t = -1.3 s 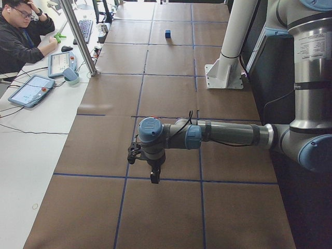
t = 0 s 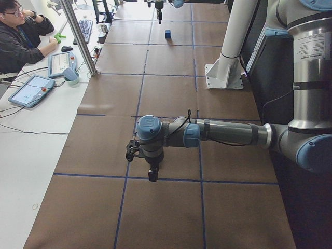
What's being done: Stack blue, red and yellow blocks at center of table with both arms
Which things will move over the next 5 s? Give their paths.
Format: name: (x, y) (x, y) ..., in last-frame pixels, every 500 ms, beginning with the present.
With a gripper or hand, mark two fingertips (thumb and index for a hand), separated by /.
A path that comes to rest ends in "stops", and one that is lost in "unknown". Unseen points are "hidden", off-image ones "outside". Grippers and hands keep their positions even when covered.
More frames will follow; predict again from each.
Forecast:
blue block: (168, 34) (168, 34) (168, 34) (168, 34) (163, 35) (158, 45) (157, 55) (159, 63) (161, 71) (161, 73) (161, 73)
human hand on the left: (24, 14)/(21, 11) (24, 13)/(22, 11) (25, 13)/(22, 10) (25, 12)/(23, 9) (26, 12)/(23, 9) (26, 12)/(23, 9) (25, 14)/(22, 13) (23, 16)/(20, 17) (22, 18)/(19, 22) (24, 25)/(25, 31) outside
human hand on the right: (51, 38)/(54, 37) (52, 37)/(56, 37) (53, 37)/(57, 36) (54, 36)/(58, 36) (56, 36)/(60, 36) (56, 36)/(61, 36) (48, 34)/(53, 32) (36, 31)/(41, 27) (24, 28)/(30, 22) (25, 30)/(31, 26) outside
robot's right gripper: (160, 25)/(159, 20) (166, 32)/(165, 27) (170, 36)/(168, 31) (169, 37)/(168, 33) (166, 37)/(165, 34) (159, 49)/(159, 45) (158, 68)/(159, 64) (162, 75)/(162, 71) (163, 76)/(163, 71) (162, 76)/(162, 68) (148, 62)/(148, 55)

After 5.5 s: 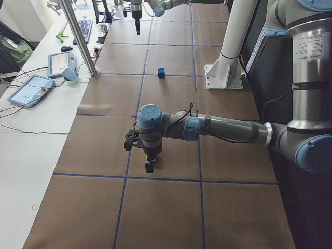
red block: hidden hidden (154, 122) (154, 122) (154, 122) (154, 122) (154, 122) (154, 121) (154, 114) (156, 97) (158, 80)
robot's left gripper: (152, 170)/(156, 153) (142, 162)/(148, 145) (137, 151)/(144, 135) (142, 135)/(149, 122) (149, 125)/(155, 114) (150, 124)/(156, 113) (152, 127)/(157, 117) (151, 127)/(156, 117) (152, 121)/(155, 114) (152, 101)/(153, 95) (156, 78)/(156, 73)
robot's right gripper: (139, 36)/(138, 30) (147, 14)/(145, 10) (163, 2)/outside outside stops

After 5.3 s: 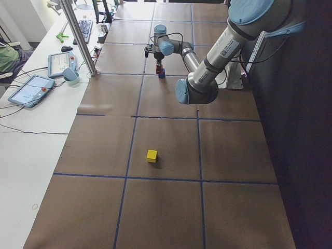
human hand on the left: outside outside (25, 44)/(28, 47) (30, 42)/(32, 46) (36, 40)/(37, 45) (39, 39)/(40, 44) stops
robot's left gripper: (159, 74)/(159, 69) (161, 72)/(161, 67) (162, 72)/(161, 67) (162, 72)/(162, 68) (162, 72)/(162, 67) (162, 71)/(161, 63) (155, 69)/(156, 61) (146, 94)/(151, 85) (149, 134)/(155, 121) (152, 157)/(156, 142) (151, 162)/(154, 148)

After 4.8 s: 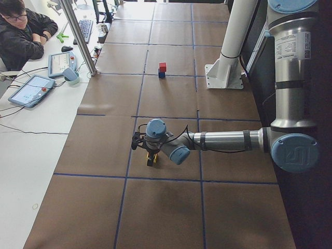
yellow block: (152, 156) (152, 156) (152, 156) (148, 145) (144, 133) (140, 103) (148, 70) (155, 65) (161, 60) stops
robot's left gripper: (151, 163)/(154, 148) (152, 161)/(155, 146) (154, 163)/(157, 149) (155, 160)/(157, 152) (149, 147)/(151, 140) (141, 109)/(143, 102) (151, 76)/(153, 71) (162, 66)/(162, 61) (163, 64)/(164, 59) stops

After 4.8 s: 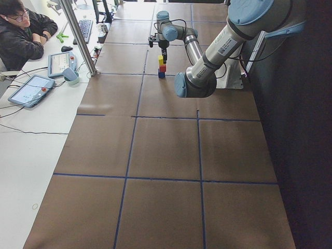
robot's left gripper: (165, 64)/(164, 59) (165, 64)/(164, 60) (165, 64)/(165, 60) (165, 64)/(164, 59) (163, 63)/(163, 55) (156, 68)/(158, 60) (139, 100)/(145, 90) (137, 152)/(144, 136) (158, 182)/(162, 164) stops

